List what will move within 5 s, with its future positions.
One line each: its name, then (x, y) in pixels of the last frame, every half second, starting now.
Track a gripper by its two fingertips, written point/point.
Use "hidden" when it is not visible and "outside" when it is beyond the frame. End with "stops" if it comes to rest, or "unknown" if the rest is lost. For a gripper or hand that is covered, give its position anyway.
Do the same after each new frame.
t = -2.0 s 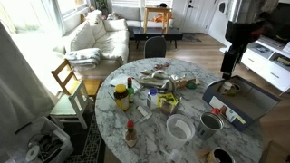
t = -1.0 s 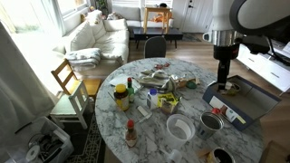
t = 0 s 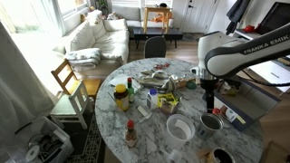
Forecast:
metal tumbler with blue stripes: (210, 126) (209, 126) (209, 126) (208, 120) (203, 112) (196, 106) (199, 108) (199, 111) (199, 115) (198, 117) (198, 118)
gripper: (209, 101)/(210, 112) (207, 102)/(209, 113) (205, 109)/(208, 117) (208, 111)/(209, 113) (205, 105)/(205, 105) (199, 100)/(199, 100) (203, 101)/(204, 105) (211, 102)/(214, 112) (215, 102)/(218, 113) (207, 100)/(207, 110) (196, 106)/(193, 114)

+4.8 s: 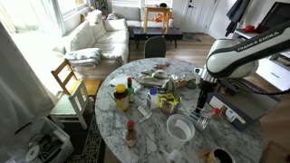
metal tumbler with blue stripes: (198, 118) (199, 118) (201, 116) (207, 106) (198, 89) (188, 85) (168, 83) (145, 84) (141, 86) (139, 91) (136, 100)
gripper: (199, 104)/(198, 112) (194, 107)/(191, 115) (193, 110)/(191, 116) (199, 101)/(199, 108) (187, 83)/(192, 92) (177, 78)/(182, 88) (159, 73)/(164, 84) (136, 72)/(141, 84) (134, 71)/(139, 83) (132, 80)/(136, 92) (130, 90)/(134, 102)

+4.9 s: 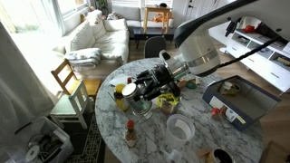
metal tumbler with blue stripes: (137, 99) (135, 102) (133, 105) (132, 108) (134, 111) (135, 115) stops
gripper: (131, 88)/(135, 100) (127, 92)/(131, 104) (126, 98)/(130, 109) (126, 98)/(131, 109) (127, 97)/(132, 110) (125, 94)/(131, 107) (134, 79)/(139, 91) (141, 78)/(146, 90) (135, 86)/(143, 97) (154, 95)/(158, 106) (160, 96)/(162, 106)

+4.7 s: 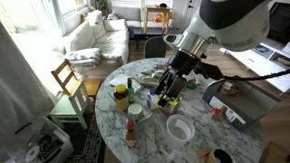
clear plastic tub: (179, 131) (179, 131) (179, 131) (180, 131) (183, 129) (185, 127) (205, 122) (201, 119) (193, 120) (192, 126) (193, 131)
gripper: (157, 95)/(161, 105) (167, 99)/(167, 109) (184, 106)/(179, 116) (187, 113)/(182, 122) (188, 118)/(185, 123) (190, 119)/(190, 119) (211, 111)/(211, 112) (210, 108)/(209, 109) (196, 107)/(194, 110) (186, 105)/(178, 114) (185, 100)/(172, 109)

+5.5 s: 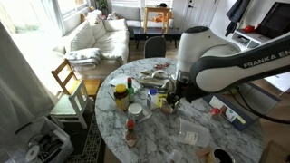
clear plastic tub: (193, 133) (193, 132) (193, 132) (193, 132) (193, 132) (192, 132) (189, 133) (188, 137) (187, 137) (185, 136) (183, 135)
gripper: (189, 102)/(174, 107) (196, 111)/(178, 111) (200, 113)/(181, 111) (203, 111)/(184, 105) (206, 121)/(188, 111) (205, 130)/(191, 119) (201, 135)/(191, 124) (202, 139)/(192, 128) (207, 143)/(196, 133) (205, 141)/(195, 131) (202, 138)/(191, 128)

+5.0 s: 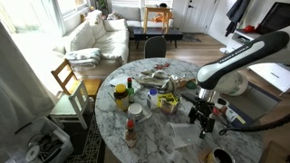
clear plastic tub: (183, 135) (181, 128) (180, 122) (183, 119) (195, 115) (202, 112) (200, 111) (193, 107) (185, 103) (177, 98) (170, 94)
gripper: (202, 138)/(191, 128) (198, 131)/(188, 120) (195, 126)/(185, 114) (197, 122)/(187, 111) (210, 114)/(198, 104) (223, 105)/(208, 96) (219, 103)/(205, 94) (202, 95)/(189, 87) (198, 90)/(183, 82) (197, 84)/(180, 78) (186, 72)/(167, 71)

